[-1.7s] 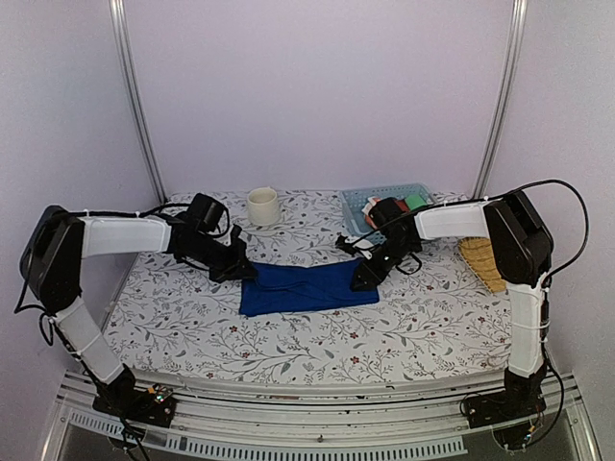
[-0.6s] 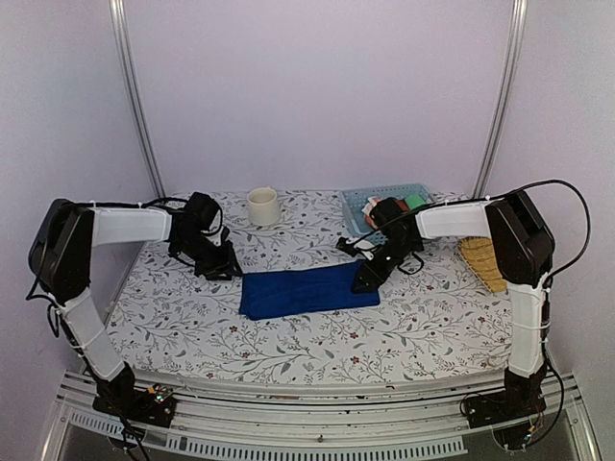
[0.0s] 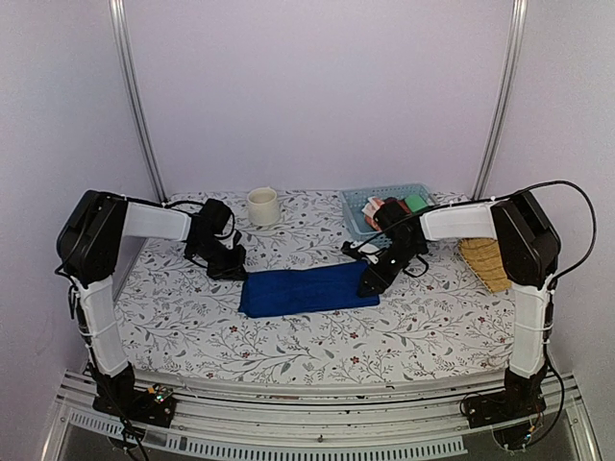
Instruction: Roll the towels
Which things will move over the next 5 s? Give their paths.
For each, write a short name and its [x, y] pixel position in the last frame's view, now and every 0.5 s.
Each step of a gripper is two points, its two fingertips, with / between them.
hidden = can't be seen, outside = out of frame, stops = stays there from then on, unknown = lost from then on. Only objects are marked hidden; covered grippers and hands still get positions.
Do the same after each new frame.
blue towel: [309, 291] [300, 298] [293, 303] [297, 303] [308, 305] [316, 311] stops
robot's left gripper: [245, 278]/[245, 278] [242, 270]/[243, 270] [235, 252]/[244, 251] [258, 273]/[266, 272] [298, 259]/[305, 259] [319, 258]/[327, 261] [289, 218]/[304, 234] [282, 294]/[292, 312] [292, 313]/[303, 333] [301, 349]/[308, 372] [323, 352]/[327, 373]
robot's right gripper: [360, 295]/[368, 286] [347, 320]/[352, 311] [346, 311]/[349, 302] [353, 305]/[358, 298] [366, 331]/[368, 328] [366, 353]/[367, 348] [373, 276]/[382, 247] [357, 329]/[352, 312] [355, 358]/[347, 340] [357, 359]/[351, 344] [355, 354]/[353, 347]

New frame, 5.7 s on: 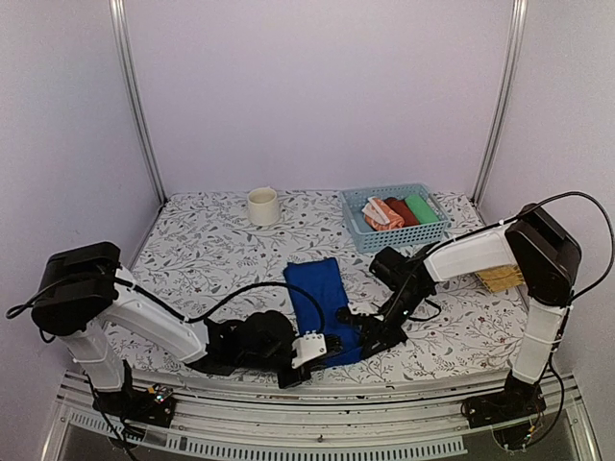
robot's left gripper: [324, 362]/[324, 363] [322, 357]/[322, 358] [325, 356]/[325, 356] [324, 356]/[325, 356] [325, 355]/[325, 355] [324, 353]/[324, 353] [297, 334]/[303, 338] [317, 351]/[322, 366] [336, 352]/[338, 363] [334, 355]/[335, 357] [337, 351]/[338, 352]
robot's right gripper: [363, 356]/[360, 350] [363, 351]/[361, 349] [369, 346]/[365, 343] [370, 353]/[366, 341] [356, 362]/[353, 350] [356, 359]/[353, 345] [352, 357]/[352, 354] [352, 353]/[352, 353] [353, 354]/[353, 354] [353, 354]/[353, 354] [379, 301]/[375, 290]

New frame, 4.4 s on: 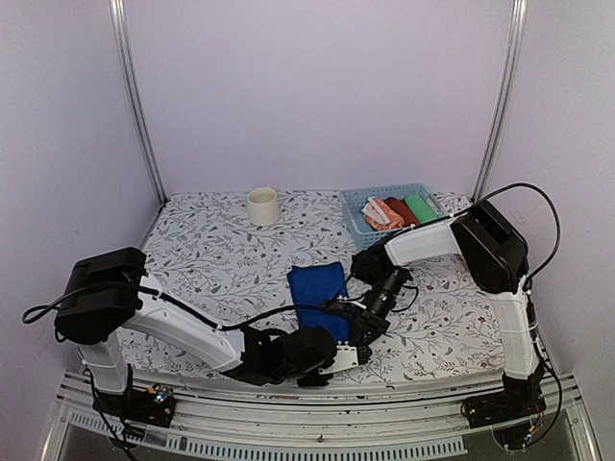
blue towel: [323, 314] [327, 315] [327, 315] [324, 315] [324, 316] [324, 318] [324, 319] [327, 323] [331, 326] [327, 330] [322, 332]
robot's left gripper: [334, 352]/[335, 358] [338, 354]/[338, 355] [336, 352]/[337, 352] [333, 352]/[334, 352] [309, 334]/[314, 338] [300, 357]/[304, 369] [323, 354]/[324, 369] [329, 358]/[330, 362] [336, 354]/[338, 356] [333, 357]/[334, 357] [331, 360]/[332, 359]
robot's right gripper: [353, 354]/[353, 354] [374, 306]/[371, 296] [369, 361]/[364, 345] [349, 358]/[345, 343] [344, 366]/[343, 364] [340, 359]/[340, 359] [341, 360]/[340, 360] [349, 345]/[347, 341] [382, 320]/[378, 309] [359, 362]/[354, 346] [344, 367]/[341, 358]

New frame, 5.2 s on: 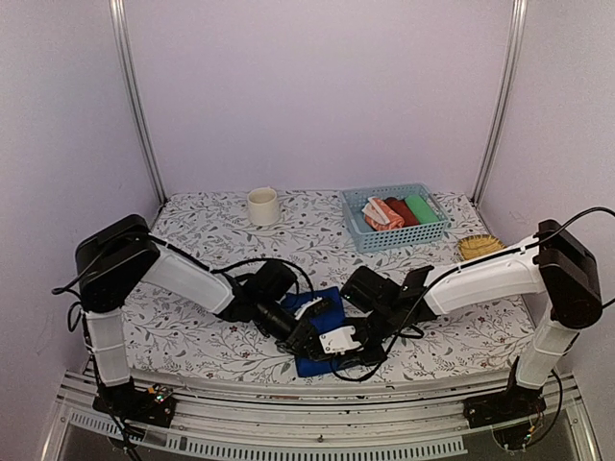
robot's left gripper: [324, 357]/[328, 357] [285, 353]/[292, 363] [297, 353]/[306, 375] [298, 347]/[303, 368] [314, 356]/[316, 372] [318, 360]/[318, 361] [320, 341]/[321, 341] [319, 338]/[320, 338] [315, 338]/[316, 338] [293, 315]/[298, 318] [274, 351]/[279, 368]
robot's right gripper: [339, 367]/[337, 363] [326, 365]/[325, 363] [326, 360]/[325, 360] [327, 360]/[326, 360] [327, 360]/[326, 360] [337, 355]/[335, 352] [369, 314]/[366, 306] [344, 354]/[338, 335] [327, 350]/[323, 334] [330, 353]/[328, 347] [331, 363]/[329, 359]

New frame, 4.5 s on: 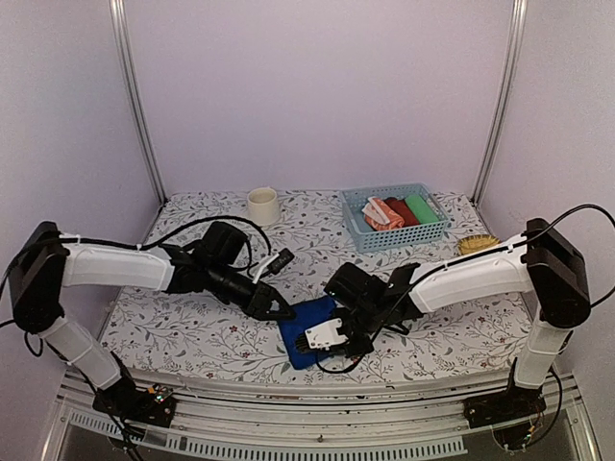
blue towel: [311, 332] [316, 339] [320, 346] [323, 343] [324, 340] [320, 340] [315, 352] [312, 369] [311, 363] [310, 356] [312, 355]
robot's left gripper: [290, 314]/[296, 317] [274, 354]/[280, 371] [314, 350]/[320, 373] [316, 358]/[318, 371] [317, 348]/[319, 354] [315, 350]/[318, 353] [314, 353]/[316, 355] [293, 320]/[303, 327] [273, 309]/[284, 319] [265, 340]/[274, 354] [312, 355]/[318, 378]
robot's right gripper: [331, 355]/[329, 349] [331, 362]/[329, 359] [331, 364]/[330, 362] [332, 366]/[332, 365] [369, 321]/[367, 309] [356, 353]/[351, 331] [331, 360]/[324, 343] [330, 372]/[325, 365] [321, 363]/[319, 358] [319, 355]/[319, 353] [319, 354]/[319, 353]

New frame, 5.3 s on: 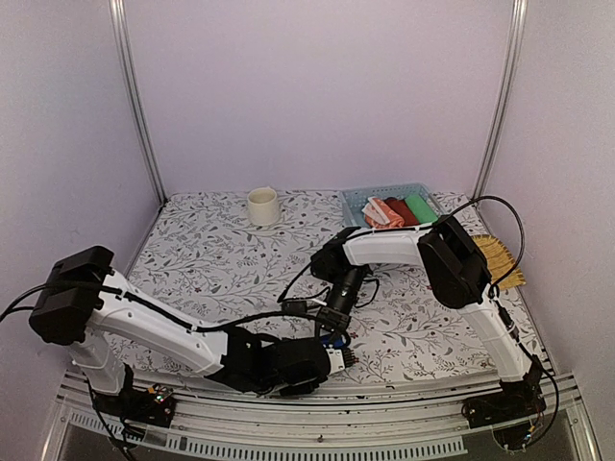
blue towel: [314, 353] [318, 352] [321, 352] [344, 339] [349, 335] [347, 338] [344, 339] [341, 342] [341, 332] [348, 285] [357, 214]
robot's left gripper: [309, 350]/[314, 371] [297, 341]/[302, 365] [310, 348]/[313, 360] [333, 339]/[336, 348] [336, 337]/[340, 342] [336, 339]/[339, 342] [332, 339]/[335, 339] [327, 341]/[330, 339] [296, 315]/[306, 315] [264, 283]/[277, 285] [254, 276]/[269, 280]
robot's right gripper: [320, 354]/[320, 353] [320, 354]/[320, 353] [329, 349]/[330, 346] [383, 271]/[382, 262] [382, 332]/[378, 309] [353, 346]/[347, 322] [347, 350]/[341, 326] [340, 346]/[336, 332] [344, 343]/[341, 333] [348, 288]/[349, 278] [361, 208]/[367, 201]

